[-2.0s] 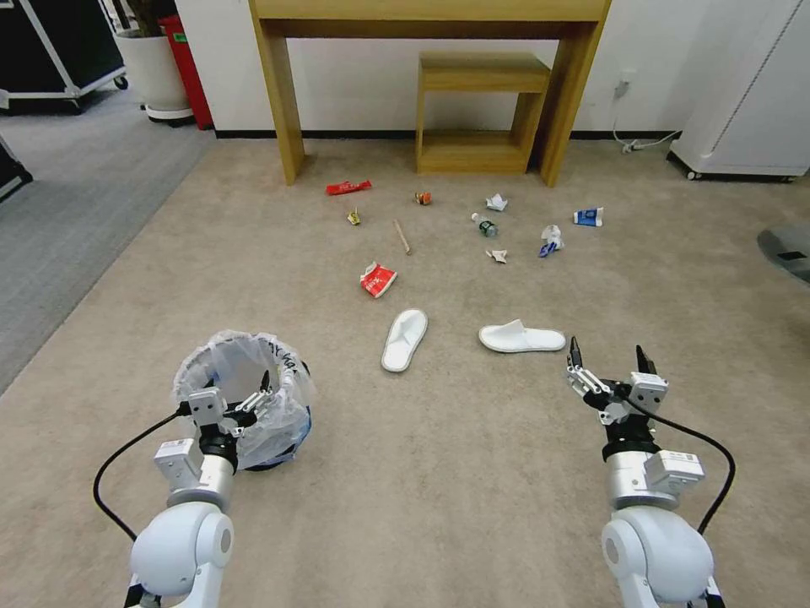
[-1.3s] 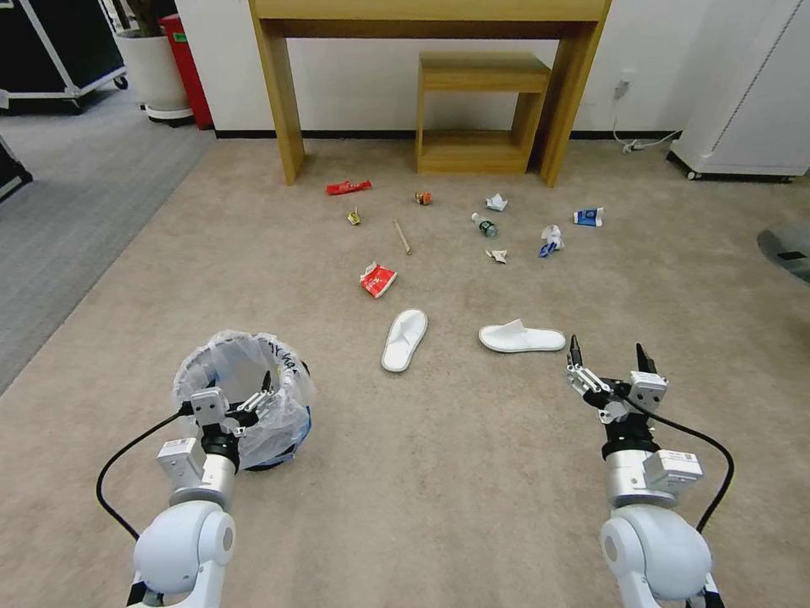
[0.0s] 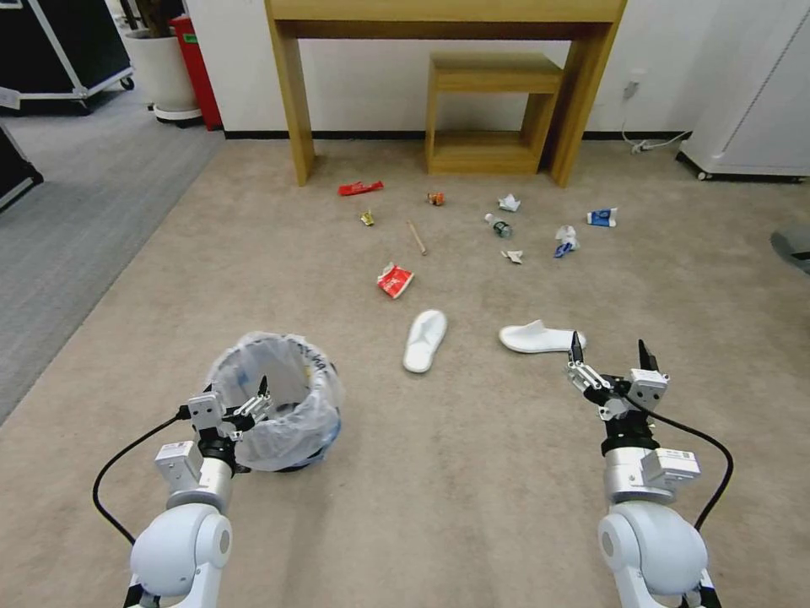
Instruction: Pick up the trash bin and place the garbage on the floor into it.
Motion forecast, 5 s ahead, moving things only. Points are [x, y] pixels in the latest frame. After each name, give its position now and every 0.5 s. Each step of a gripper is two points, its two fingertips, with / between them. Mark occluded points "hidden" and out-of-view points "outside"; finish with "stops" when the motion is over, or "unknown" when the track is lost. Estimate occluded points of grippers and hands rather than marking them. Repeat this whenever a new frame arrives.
trash bin with plastic liner: [273, 402] [305, 400] [304, 400] [302, 407] [300, 425] [299, 441] [298, 451] [296, 460] stops
white slipper: [425, 341] [445, 341] [444, 341] [445, 344] [446, 354] [448, 364] [448, 370] stops
white slipper: [542, 338] [563, 338] [562, 338] [563, 342] [568, 352] [572, 363] [574, 367] stops
robot's left gripper: [212, 390]/[267, 380] [212, 392]/[267, 382] [206, 392]/[261, 381] [204, 395]/[260, 384] [204, 394]/[260, 383] [206, 394]/[261, 383] [207, 394]/[262, 383] [201, 398]/[256, 388] [192, 430]/[247, 414] [194, 459]/[249, 443] [196, 463]/[250, 448]

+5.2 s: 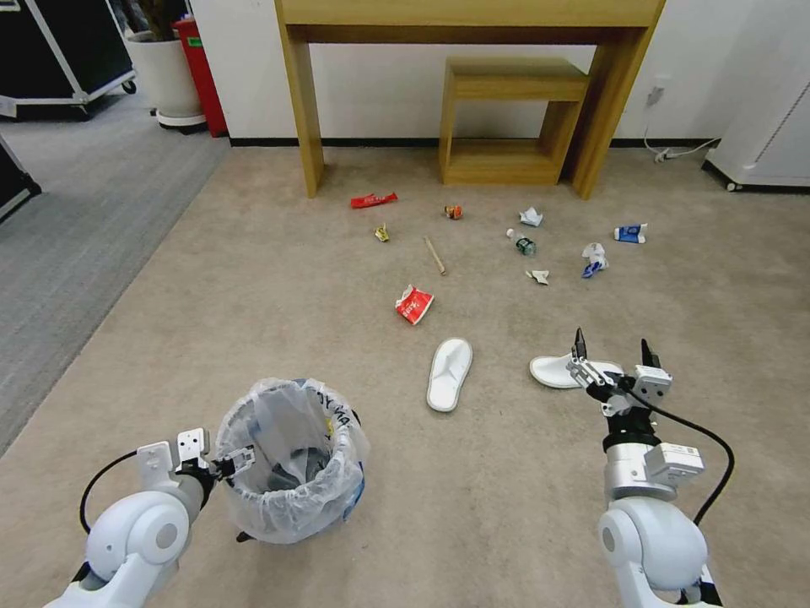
trash bin with plastic liner: [294, 460] [294, 460] [290, 462] [286, 446] [282, 432] [274, 429] [264, 432] [267, 433] stops
white slipper: [449, 374] [449, 374] [449, 374] [449, 374] [449, 374] [449, 374] [449, 374] [450, 384] [454, 417] [456, 445] [457, 456]
white slipper: [577, 372] [577, 372] [577, 372] [577, 372] [577, 372] [577, 372] [577, 373] [581, 381] [594, 413] [604, 441] [608, 451]
robot's left gripper: [202, 463]/[254, 449] [213, 463]/[252, 452] [226, 465]/[240, 461] [234, 457]/[235, 456] [225, 429]/[225, 429] [214, 420]/[215, 419] [204, 425]/[204, 424] [207, 426]/[207, 426] stops

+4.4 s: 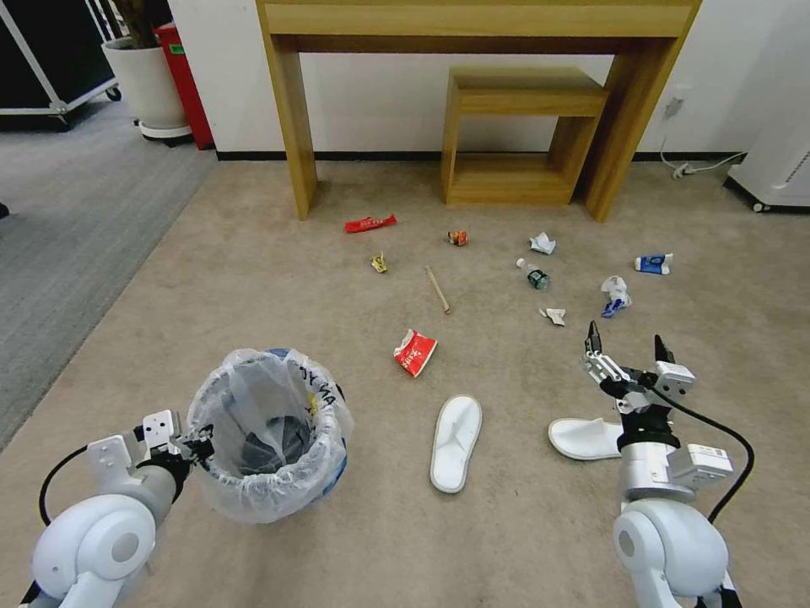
trash bin with plastic liner: [270, 434] [271, 435] [273, 436] [273, 437] [273, 440] [273, 445] stops
white slipper: [456, 443] [457, 453] [458, 464] [460, 483] [462, 497] [462, 498] [462, 498] [462, 498] [460, 497] [459, 477] [443, 384]
white slipper: [604, 440] [607, 449] [611, 459] [618, 477] [623, 490] stops
robot's left gripper: [210, 428]/[211, 428] [212, 428]/[212, 428] [214, 429]/[214, 428] [215, 430]/[215, 429] [215, 433]/[215, 432] [215, 439]/[216, 438] [215, 446]/[216, 446] stops
robot's right gripper: [660, 339]/[595, 324] [659, 339]/[594, 324] [656, 341]/[592, 326] [656, 340]/[592, 325] [643, 353]/[584, 335] [572, 421]/[528, 395] [498, 472]/[458, 449] [487, 485]/[447, 467] [470, 482]/[450, 474] [461, 472]/[460, 472] [464, 383]/[464, 383]

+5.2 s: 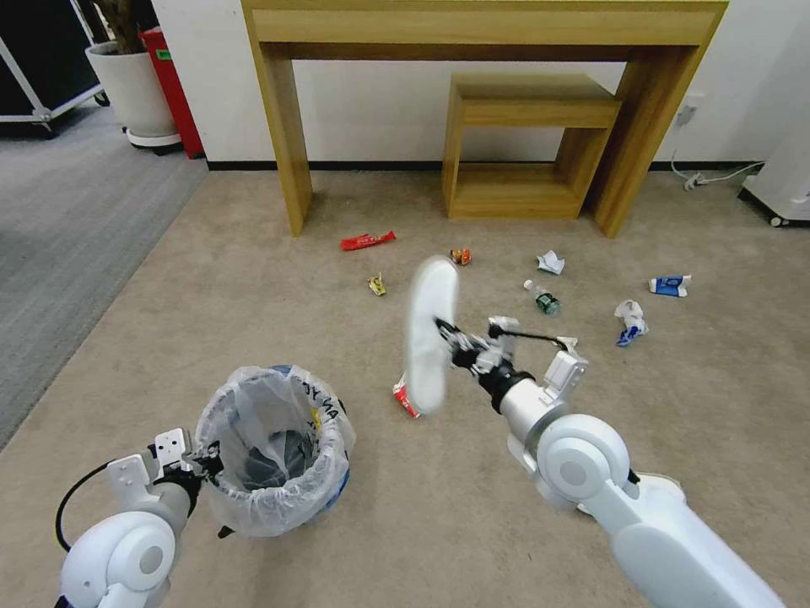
white slipper: [432, 334] [349, 284] [283, 325] [232, 367] [247, 415] [257, 447] [259, 453] [262, 459] [262, 462] [254, 467] [254, 466]
robot's right gripper: [450, 336]/[450, 336] [367, 275]/[366, 275] [285, 323]/[284, 323] [231, 360]/[230, 360] [223, 387]/[223, 387] [247, 381]/[230, 408] [372, 276]/[332, 303] [506, 245]/[463, 255] [574, 277]/[528, 277] [580, 309]/[534, 307] [575, 320]/[532, 318]

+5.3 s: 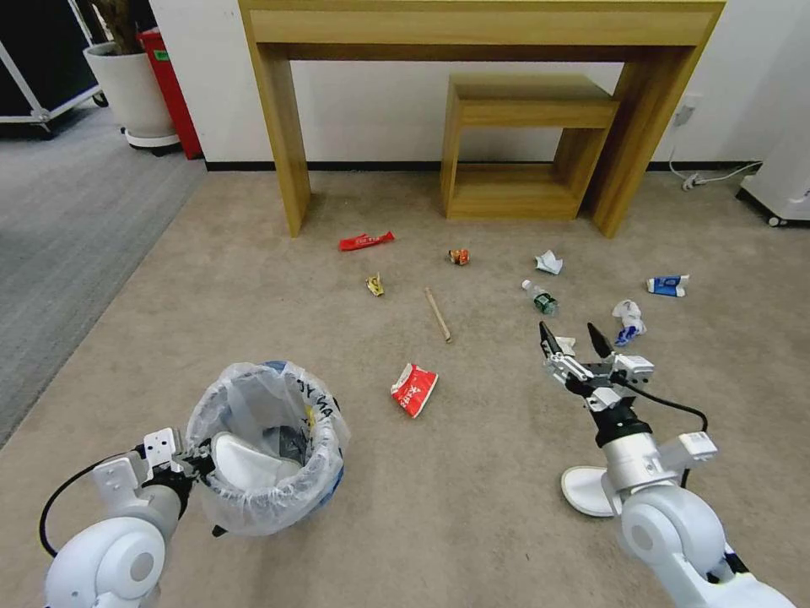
white slipper: [254, 465] [258, 466] [256, 468] [256, 470] [255, 470] [255, 473] [255, 475] [256, 477] [258, 478] stops
white slipper: [621, 491] [620, 491] [603, 491] [597, 491] [596, 491] [590, 491] stops
robot's left gripper: [208, 443]/[209, 442] [212, 443]/[213, 443] [210, 446]/[211, 445] [211, 447]/[211, 447] [210, 446]/[211, 446] [209, 449]/[209, 449] [209, 453]/[209, 452] [211, 455]/[211, 454] [210, 456]/[211, 456] [214, 457]/[214, 456] [217, 458]/[217, 458]
robot's right gripper: [589, 326]/[542, 324] [603, 332]/[556, 329] [603, 333]/[557, 330] [604, 333]/[557, 331] [604, 339]/[558, 335] [607, 340]/[561, 336] [603, 385]/[563, 363] [619, 476]/[583, 435] [593, 501]/[560, 460] [584, 496]/[563, 470] [572, 491]/[569, 487]

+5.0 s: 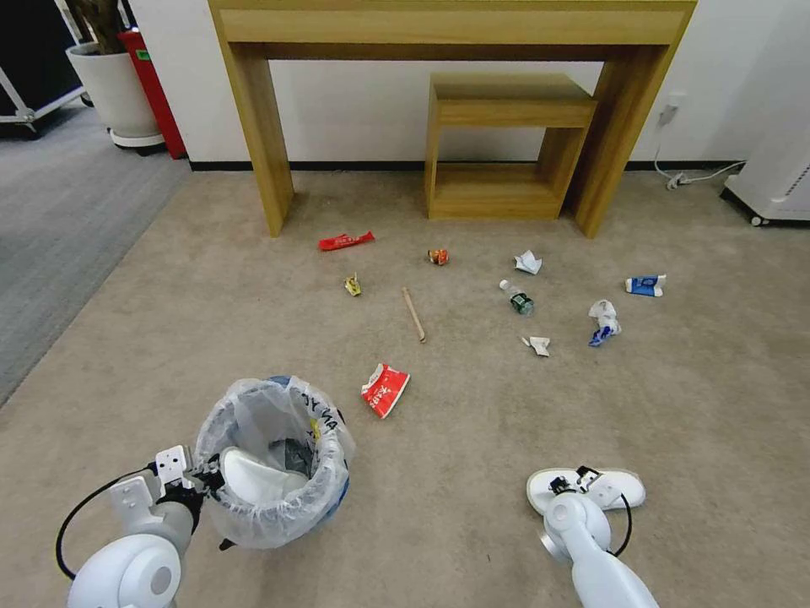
trash bin with plastic liner: [275, 461] [272, 459] [277, 459] [289, 453] [294, 451] [291, 448] [289, 445] [287, 442] [285, 441] [280, 445] [276, 451]
white slipper: [262, 480] [259, 476] [263, 475] [275, 470] [280, 467] [277, 466] [273, 464] [270, 462] [267, 462] [262, 465] [258, 470]
white slipper: [585, 490] [599, 424] [563, 238] [456, 204] [352, 279] [317, 319] [281, 360] [257, 400] [274, 434] [280, 448] [276, 453]
robot's left gripper: [217, 458]/[217, 458] [214, 455]/[215, 455] [218, 453]/[218, 453] [230, 448]/[231, 448] [234, 445]/[235, 445] [232, 441]/[233, 441] [231, 438]/[232, 437] [229, 437]/[229, 437] [228, 437]/[229, 437] [219, 442]/[219, 441] [214, 447]/[214, 446]
robot's right gripper: [572, 491]/[569, 487] [586, 436]/[586, 436] [555, 269]/[554, 269] [459, 246]/[459, 247] [369, 312]/[369, 312] [300, 371]/[300, 371] [289, 398]/[289, 398] [271, 416]/[270, 416] [292, 407]/[284, 429] [358, 314]/[323, 351] [532, 230]/[482, 239]

